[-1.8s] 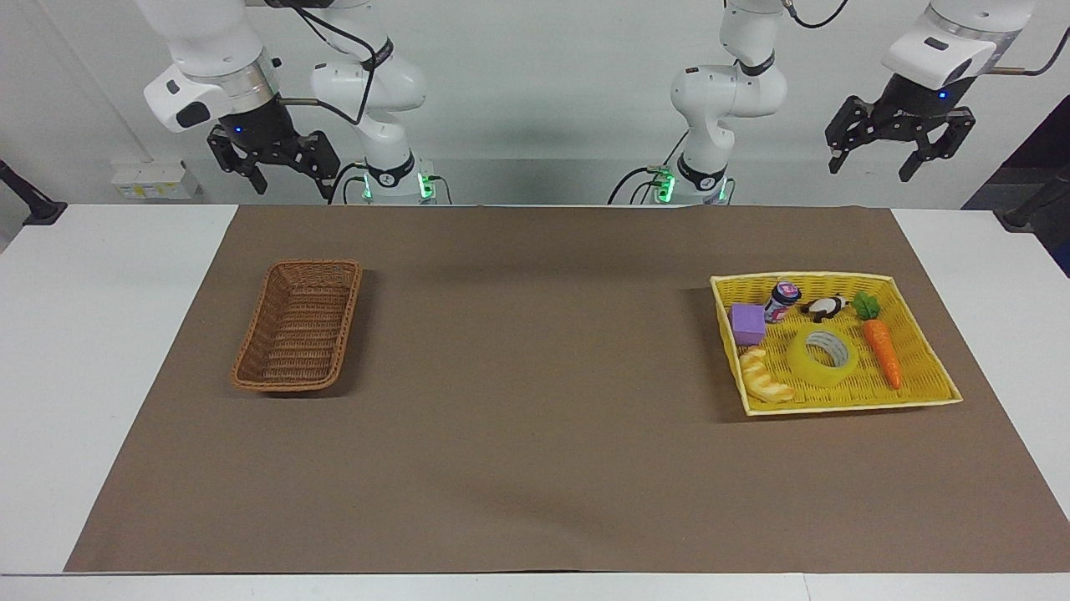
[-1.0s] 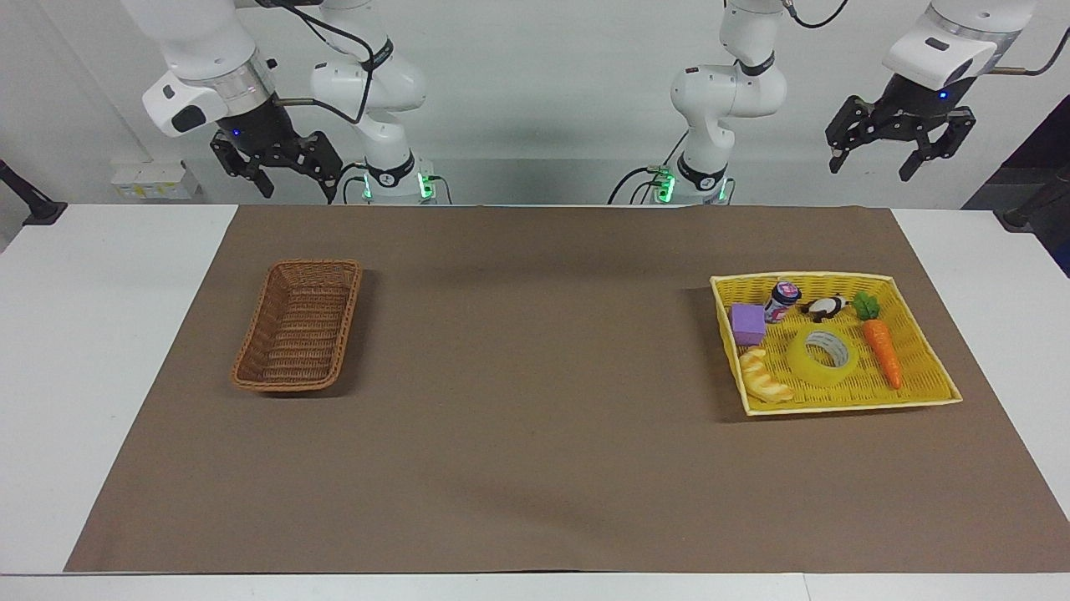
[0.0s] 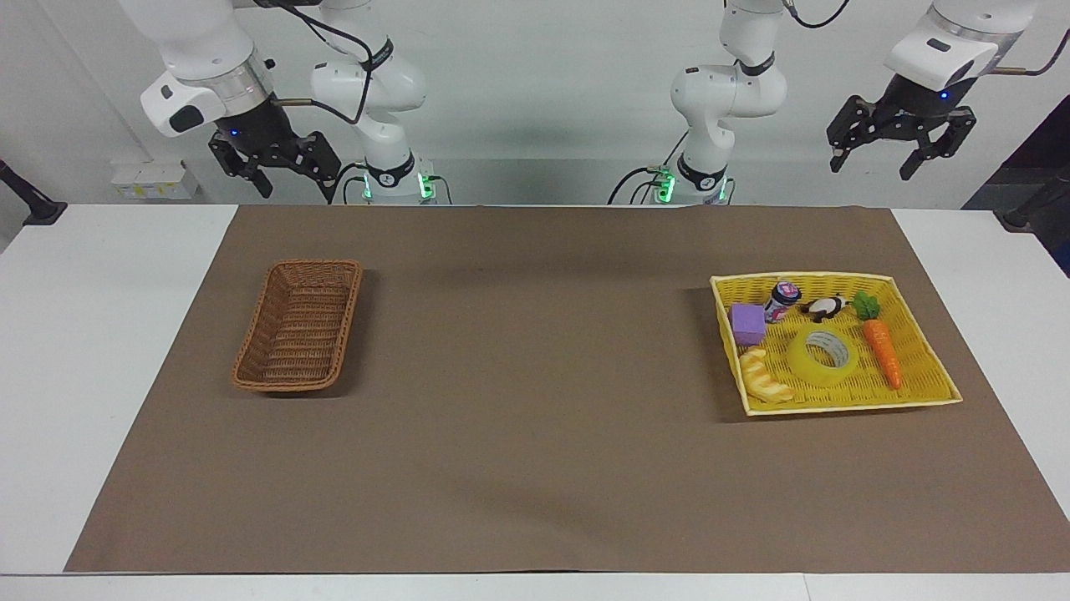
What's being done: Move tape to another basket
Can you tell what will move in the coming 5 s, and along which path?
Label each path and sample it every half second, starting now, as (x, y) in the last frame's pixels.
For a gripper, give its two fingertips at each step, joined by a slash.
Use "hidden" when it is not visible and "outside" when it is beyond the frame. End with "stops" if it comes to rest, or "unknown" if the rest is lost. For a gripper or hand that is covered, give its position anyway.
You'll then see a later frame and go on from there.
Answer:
yellow tape roll: (823, 356) (823, 356) (823, 356) (823, 356) (823, 356) (823, 356) (823, 356) (823, 356) (827, 357) (817, 352) (758, 343)
robot's left gripper: (838, 168)/(902, 175) (846, 176)/(913, 182) (864, 212)/(932, 220) (871, 217)/(936, 225) (865, 293)/(923, 297) (839, 335)/(892, 339) (827, 347)/(875, 350) (828, 355)/(870, 356) (842, 359)/(852, 359) (859, 360)/(871, 361) (785, 351)/(797, 352)
robot's right gripper: (271, 192)/(329, 195) (271, 192)/(329, 195) (271, 192)/(329, 195) (271, 192)/(329, 195) (271, 192)/(329, 195) (271, 192)/(329, 195) (271, 192)/(329, 195) (271, 192)/(329, 195) (271, 192)/(329, 195) (269, 192)/(327, 195) (307, 212)/(364, 212)

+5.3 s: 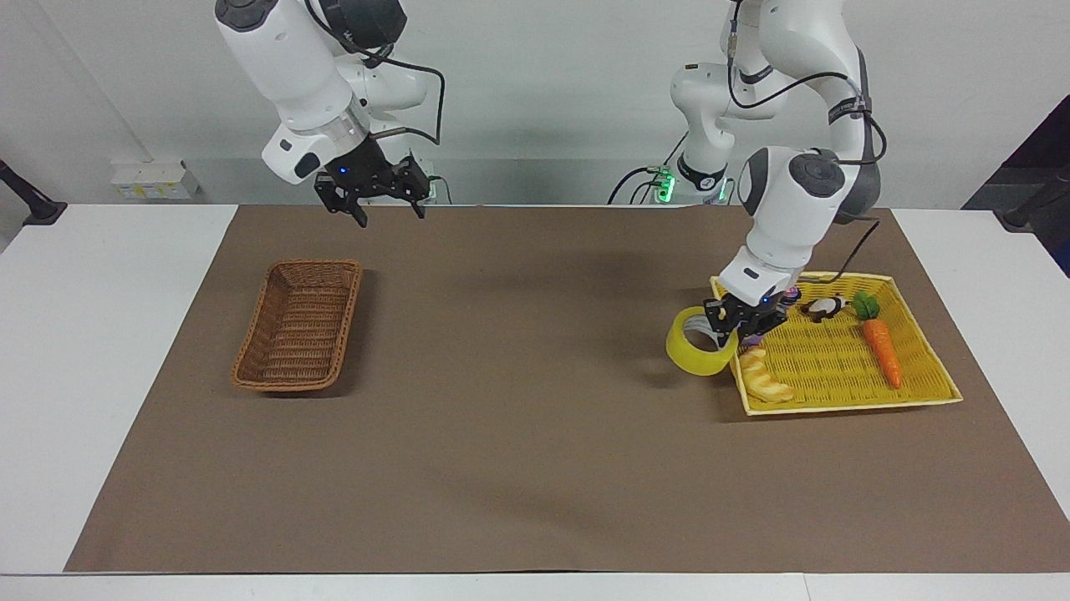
yellow tape roll: (702, 341) (640, 323) (587, 304) (567, 289) (561, 282) (560, 282) (558, 279) (557, 279) (555, 279) (551, 278) (534, 274)
robot's left gripper: (722, 345)/(734, 346) (645, 327)/(655, 329) (596, 310)/(606, 313) (583, 297)/(593, 300) (576, 291)/(585, 294) (574, 290)/(584, 293) (571, 287)/(581, 290) (570, 289)/(586, 294) (584, 291)/(627, 306) (663, 298)/(712, 307) (756, 272)/(814, 278)
robot's right gripper: (366, 222)/(419, 214) (437, 246)/(482, 234) (499, 269)/(536, 259) (516, 286)/(550, 277) (526, 291)/(559, 280) (543, 289)/(560, 283) (551, 288)/(557, 286) (553, 288)/(553, 288) (552, 288)/(552, 288) (550, 288)/(550, 288) (510, 281)/(510, 281)

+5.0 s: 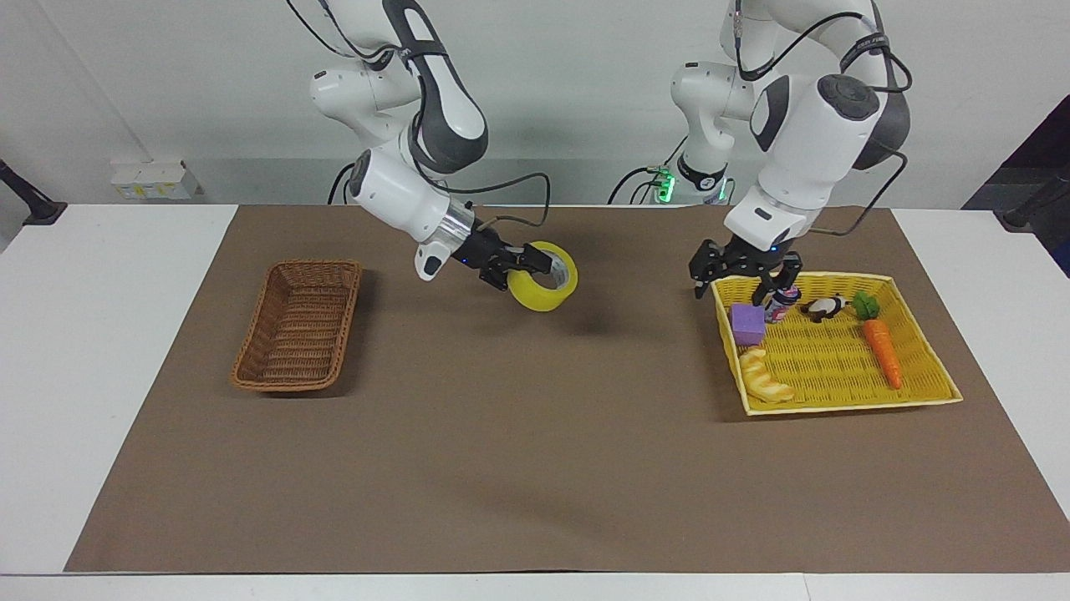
yellow tape roll: (542, 275) (470, 268) (414, 267) (353, 270) (293, 283) (296, 305) (289, 310) stops
robot's left gripper: (747, 277)/(805, 284) (834, 213)/(898, 219) (849, 193)/(914, 200) (853, 192)/(915, 197) stops
robot's right gripper: (515, 281)/(515, 281) (440, 276)/(440, 276) (362, 278)/(362, 278) (312, 279)/(312, 279) (284, 301)/(284, 301) (286, 310)/(298, 309) (258, 301)/(302, 298) (234, 295)/(284, 291) (240, 278)/(295, 280) (259, 243)/(317, 246) (259, 206)/(319, 207)

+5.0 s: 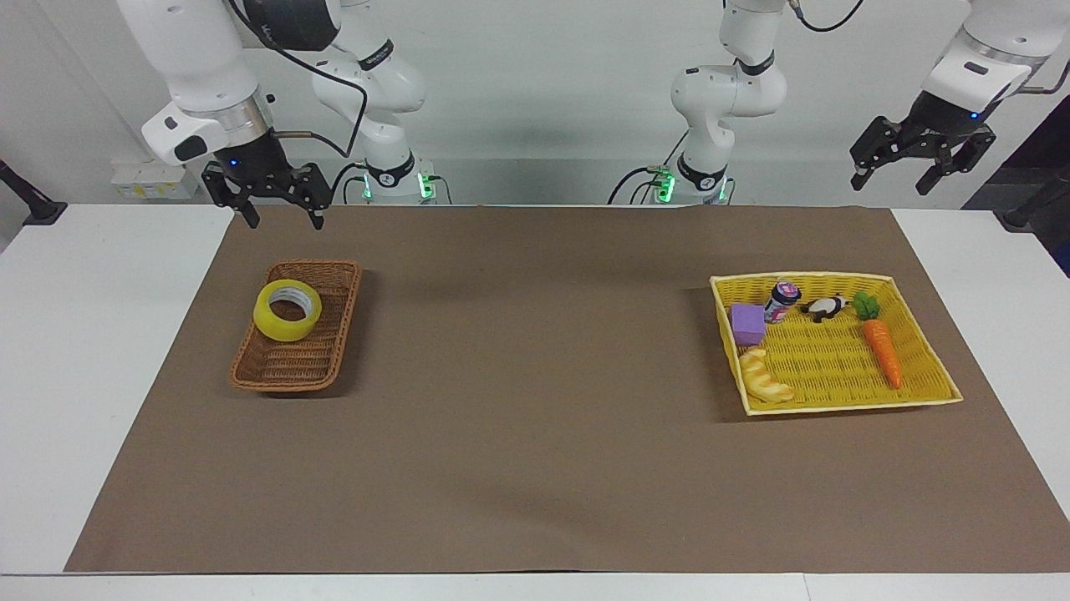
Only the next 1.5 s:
robot's right gripper: (259, 209)/(319, 210) (254, 200)/(315, 201) (254, 193)/(313, 195) (252, 189)/(311, 190)

